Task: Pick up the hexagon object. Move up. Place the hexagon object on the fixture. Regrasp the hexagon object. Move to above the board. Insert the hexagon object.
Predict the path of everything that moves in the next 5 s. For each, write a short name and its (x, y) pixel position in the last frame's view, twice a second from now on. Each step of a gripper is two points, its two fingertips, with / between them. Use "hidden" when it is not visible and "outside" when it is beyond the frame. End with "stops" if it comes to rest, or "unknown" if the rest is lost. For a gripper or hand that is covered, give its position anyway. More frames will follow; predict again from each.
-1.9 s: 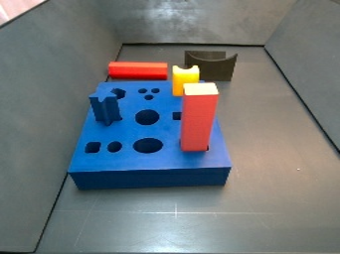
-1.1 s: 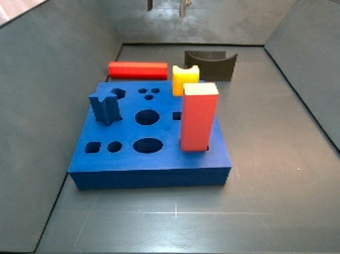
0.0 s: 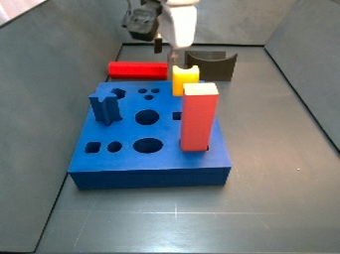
red hexagonal peg: (138, 71) (138, 71) (138, 71) (139, 69) (138, 69) (136, 65) (135, 53) (134, 33) (132, 13) (132, 2) (131, 1)
gripper: (172, 69)/(160, 56) (166, 82)/(164, 68) (154, 84)/(159, 70) (155, 80)/(158, 73) (156, 79)/(158, 73) (153, 77)/(155, 71) (153, 63)/(155, 57) (153, 44)/(155, 38) (151, 23)/(154, 18) (159, 3)/outside outside

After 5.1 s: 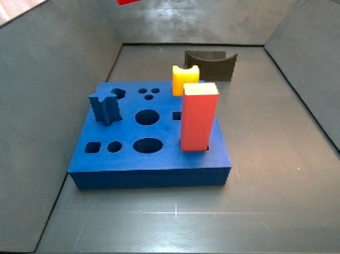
red hexagonal peg: (131, 1) (150, 1) (180, 2) (197, 3) (206, 5) (214, 6) (215, 25) (214, 40) (213, 52) stops
gripper: outside outside outside (213, 2)/(197, 4) (217, 3)/(202, 4) (218, 20)/(203, 20) (216, 42)/(202, 42) (216, 61)/(203, 61) (227, 52)/(197, 51) (231, 33)/(199, 32) (239, 14)/(204, 10)

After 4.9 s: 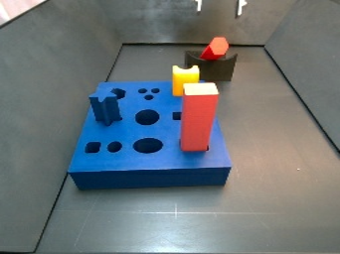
gripper: (237, 18)/(203, 15) outside outside outside outside outside outside outside (235, 25)/(200, 24) (232, 45)/(199, 45) (223, 51)/(208, 51)

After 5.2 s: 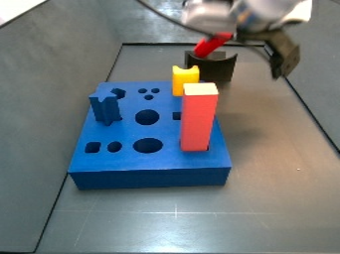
red hexagonal peg: (214, 41) (216, 21) (219, 2) (215, 0) hidden hidden hidden hidden (165, 9) (156, 13) (147, 17)
gripper: (224, 43)/(209, 43) (231, 17)/(215, 17) outside outside outside outside outside outside outside outside outside

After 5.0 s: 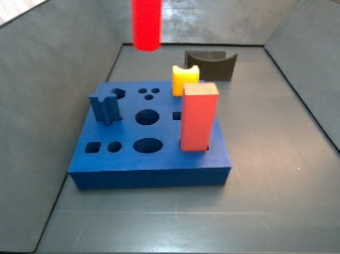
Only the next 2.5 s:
red hexagonal peg: (147, 17) (119, 26) (105, 38) (104, 50) (101, 55) (105, 55)
gripper: outside outside (114, 18)/(94, 13) (116, 41)/(98, 36) (106, 41)/(89, 36) (116, 42)/(99, 38)

